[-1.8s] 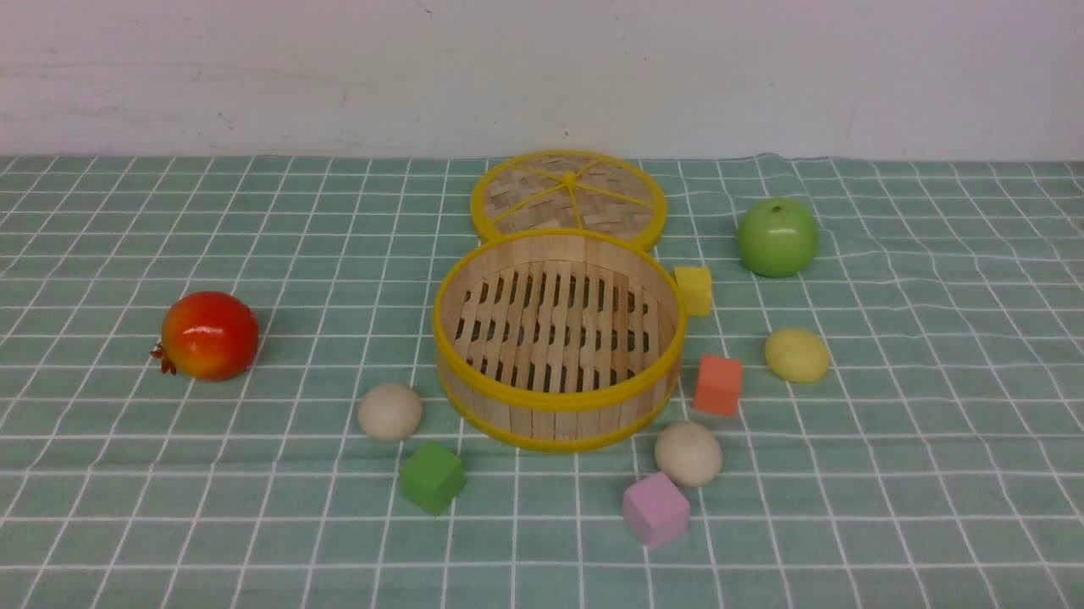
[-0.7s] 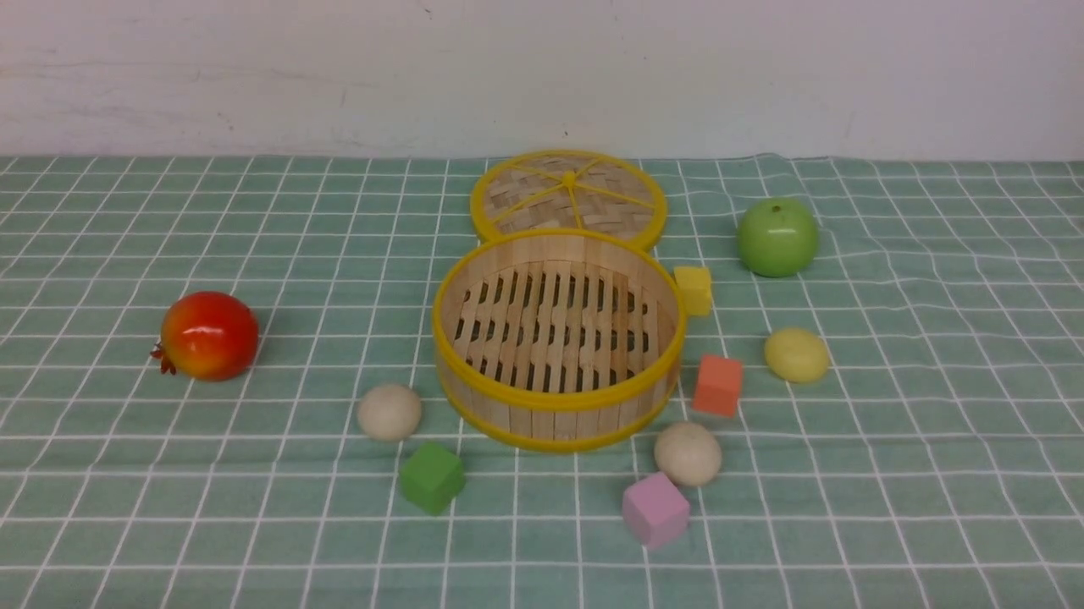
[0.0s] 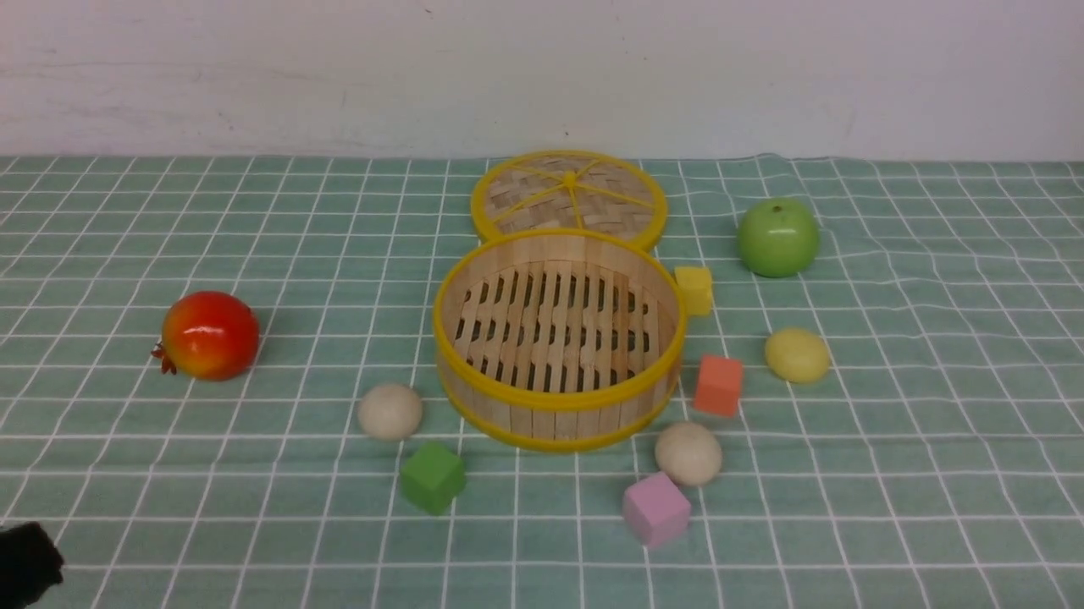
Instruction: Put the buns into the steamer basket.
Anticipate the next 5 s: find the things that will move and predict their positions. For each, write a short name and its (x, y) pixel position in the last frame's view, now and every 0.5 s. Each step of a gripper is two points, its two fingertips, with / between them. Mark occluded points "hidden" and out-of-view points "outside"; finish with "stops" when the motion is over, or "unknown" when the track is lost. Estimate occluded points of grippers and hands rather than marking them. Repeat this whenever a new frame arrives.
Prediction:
white bun: (390, 411) (390, 411) (390, 411) (390, 411) (390, 411) (389, 398) (429, 350) (493, 312) (498, 323) stops
robot's left gripper: outside (238, 433)/(238, 433) (392, 384)/(392, 384) (392, 351)/(419, 357) (394, 364)/(425, 372) (411, 374)/(412, 374) (478, 244)/(478, 244) (507, 284)/(522, 291) (448, 142)/(469, 147) (197, 208)/(197, 208) (118, 400)/(118, 400)

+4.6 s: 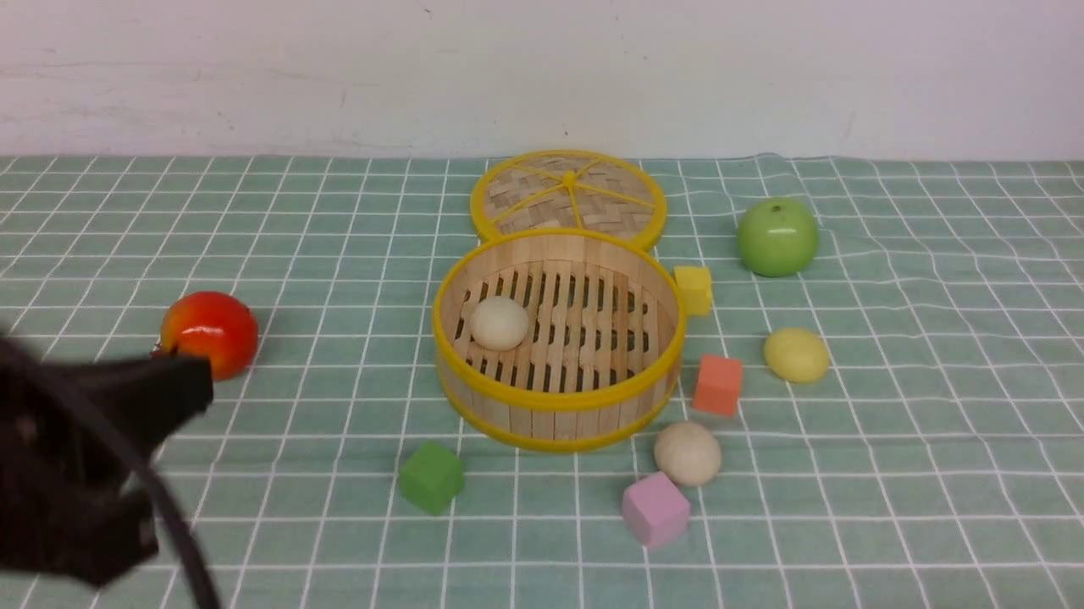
white bun: (688, 453) (688, 453) (688, 453) (688, 453) (688, 453) (686, 456) (655, 426) (617, 387) (579, 348) stops
robot's left gripper: (189, 303)/(189, 303) (134, 430)/(134, 430) (148, 458)/(148, 458) stops
robot's right gripper: outside outside outside (837, 439)/(840, 438) (693, 435)/(716, 425) (664, 443)/(699, 430) (696, 445)/(699, 443) (592, 285)/(596, 284) (553, 340)/(607, 328) (782, 310)/(836, 293) (786, 321)/(824, 323)

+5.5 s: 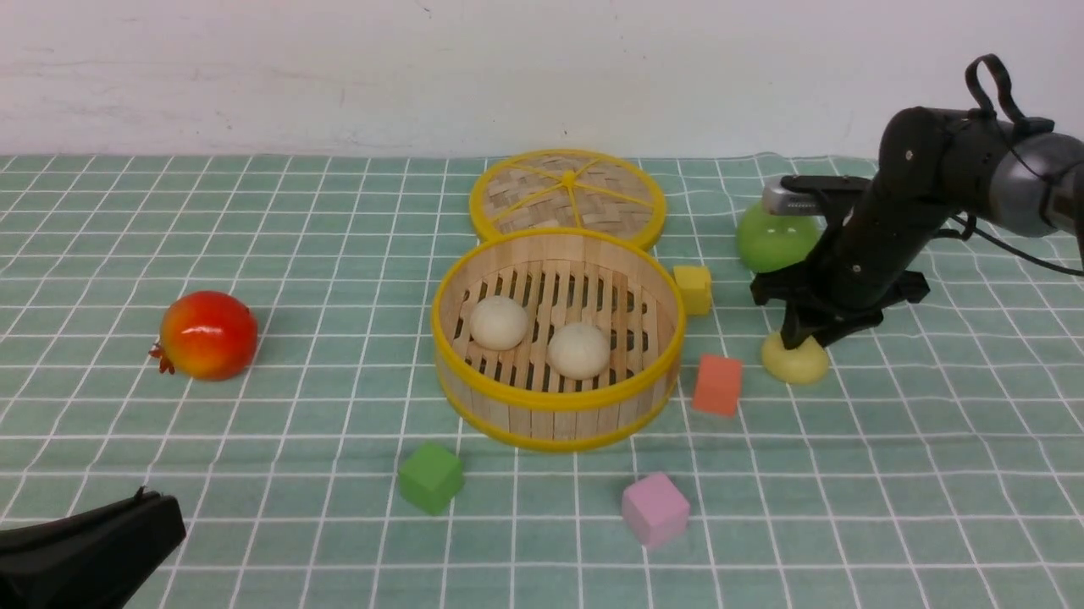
yellow bun: (794, 355) (761, 279) (567, 272) (567, 277) (567, 281) stops
robot's left gripper: (145, 457)/(151, 459) (144, 457)/(152, 460) (143, 457)/(153, 460) (143, 456)/(154, 460) (142, 456)/(154, 461) (141, 456)/(156, 461) (140, 456)/(156, 461) (139, 456)/(158, 462) (138, 456)/(159, 463) (137, 455)/(160, 463) outside
robot's right gripper: (786, 342)/(812, 343) (750, 253)/(752, 253) (567, 247)/(573, 246) (548, 254)/(603, 242) (797, 264)/(822, 257) (978, 246)/(978, 246) outside outside outside stops

